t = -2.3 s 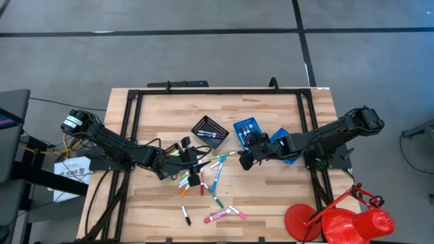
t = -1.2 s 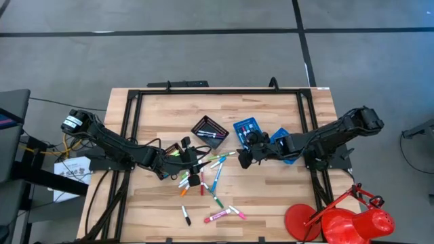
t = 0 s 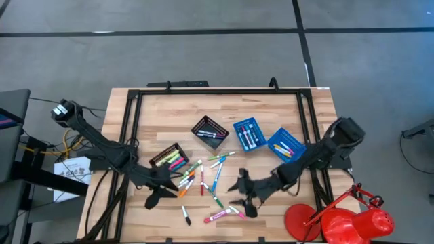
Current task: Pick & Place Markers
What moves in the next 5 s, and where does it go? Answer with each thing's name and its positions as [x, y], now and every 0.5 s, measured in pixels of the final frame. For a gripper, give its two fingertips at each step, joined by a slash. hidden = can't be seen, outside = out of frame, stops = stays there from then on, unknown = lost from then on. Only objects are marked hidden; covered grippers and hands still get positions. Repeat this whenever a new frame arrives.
thick pink Expo marker: [218, 216] [218, 216] [217, 216] hidden hidden hidden hidden hidden [245, 138] stops
robot's left gripper: [179, 191]/[177, 196] [181, 188]/[180, 193] [182, 188]/[180, 193] [182, 188]/[180, 193] [183, 183]/[182, 189] [184, 179]/[184, 185] [186, 178]/[185, 183] [186, 189]/[185, 194] [189, 203]/[188, 208] [185, 189]/[186, 194] [187, 188]/[188, 192]
robot's right gripper: [229, 203]/[228, 192] [222, 219]/[220, 208] [224, 217]/[223, 211] [221, 207]/[220, 204] [234, 151]/[235, 148] [247, 142]/[249, 140] [247, 145]/[251, 141] [238, 146]/[243, 141] [237, 148]/[240, 145] stops

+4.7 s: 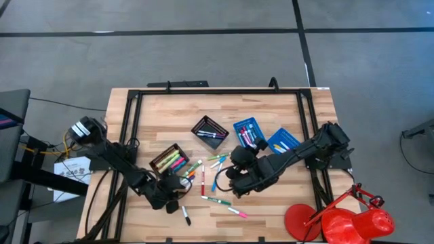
white marker with orange cap: [187, 188] [190, 189] [194, 175] [198, 161] [201, 147] [202, 138] [204, 144] [208, 149] stops
robot's left gripper: [186, 189]/[186, 193] [188, 187]/[188, 191] [190, 189]/[190, 190] [194, 162]/[195, 164] [199, 148]/[199, 150] [199, 137]/[200, 139] [201, 143]/[201, 145] [205, 148]/[205, 150] stops
robot's right gripper: [237, 149]/[239, 147] [236, 150]/[238, 147] [236, 150]/[238, 147] [238, 156]/[240, 153] [238, 159]/[240, 156] [248, 130]/[250, 127] [251, 152]/[252, 148] [232, 154]/[232, 152] [212, 154]/[212, 147] [208, 153]/[208, 147] [208, 150]/[208, 148]

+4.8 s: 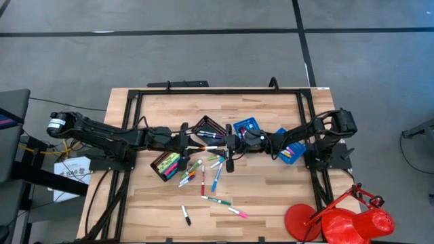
white marker with orange cap: [207, 148] [208, 148] [214, 144] [247, 139] hidden hidden hidden [285, 148] stops
robot's right gripper: [208, 151]/[208, 148] [208, 150]/[208, 148] [209, 150]/[209, 148] [246, 138]/[247, 137] [278, 140]/[279, 140] [284, 152]/[286, 151] [281, 155]/[286, 151] [265, 162]/[271, 156] [234, 206]/[235, 197] [235, 214]/[237, 206] [238, 212]/[239, 208]

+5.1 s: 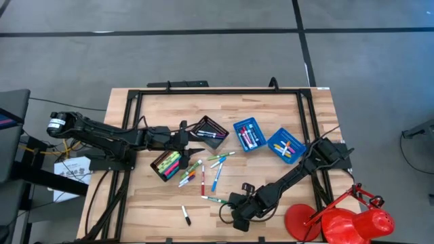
white marker with light blue cap: [218, 162] [218, 162] [218, 162] [218, 162] [218, 162] [218, 162] [218, 162] [219, 162] [223, 160] [229, 157] hidden
robot's right gripper: [238, 210]/[238, 208] [249, 187]/[249, 186] [284, 151]/[284, 150] [283, 150]/[285, 148] [275, 149]/[280, 144] [250, 154]/[253, 148] [223, 163]/[224, 156] [221, 165]/[221, 160] [222, 166]/[222, 164] [248, 152]/[249, 151] [284, 147]/[285, 147]

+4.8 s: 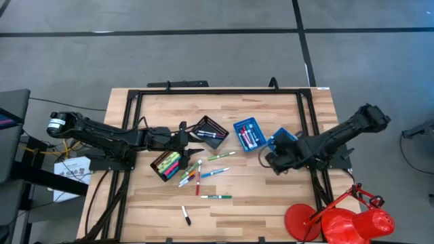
white marker with purple cap: [186, 181] [186, 181] [186, 181] [186, 181] [186, 180] [186, 180] [188, 179] [194, 178] [199, 173] stops
robot's left gripper: [204, 142]/[204, 149] [199, 162]/[198, 168] [190, 188]/[189, 194] [190, 189]/[189, 194] [185, 181]/[185, 187] [185, 179]/[185, 185] [183, 178]/[184, 180] [189, 180]/[189, 181] [195, 172]/[195, 173] stops
robot's right gripper: [277, 146]/[279, 145] [286, 149]/[289, 147] [284, 148]/[289, 146] [281, 150]/[287, 147] [281, 150]/[287, 147] [281, 150]/[287, 147] [265, 149]/[269, 146] [227, 170]/[228, 164] [209, 176]/[209, 169] [202, 178]/[202, 171] [201, 176]/[200, 172]

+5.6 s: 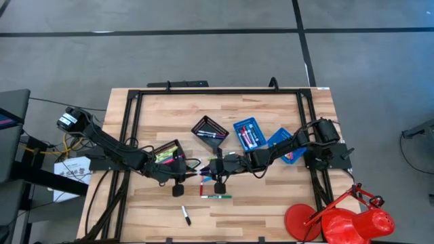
white marker with purple cap: [201, 172] hidden hidden hidden hidden hidden hidden [285, 146] [285, 146] hidden hidden
white marker with black cap: [186, 216] [186, 216] [186, 216] [186, 216] [186, 216] [186, 216] [187, 214] [193, 204] [205, 173] [208, 160] [208, 160]
robot's left gripper: [197, 171]/[197, 174] [197, 166]/[198, 171] [197, 166]/[198, 171] [197, 165]/[198, 170] [197, 173]/[197, 178] [186, 204]/[183, 209] [186, 209]/[183, 214] [189, 204]/[188, 205] [202, 167]/[201, 169] [204, 161]/[204, 162] [204, 160]/[204, 161]
robot's right gripper: [201, 175]/[200, 173] [216, 160]/[217, 158] [273, 140]/[275, 138] [284, 144]/[287, 143] [282, 145]/[287, 143] [278, 148]/[282, 145] [276, 149]/[280, 146] [253, 153]/[256, 149] [242, 161]/[243, 155] [217, 165]/[217, 159] [205, 166]/[205, 160]

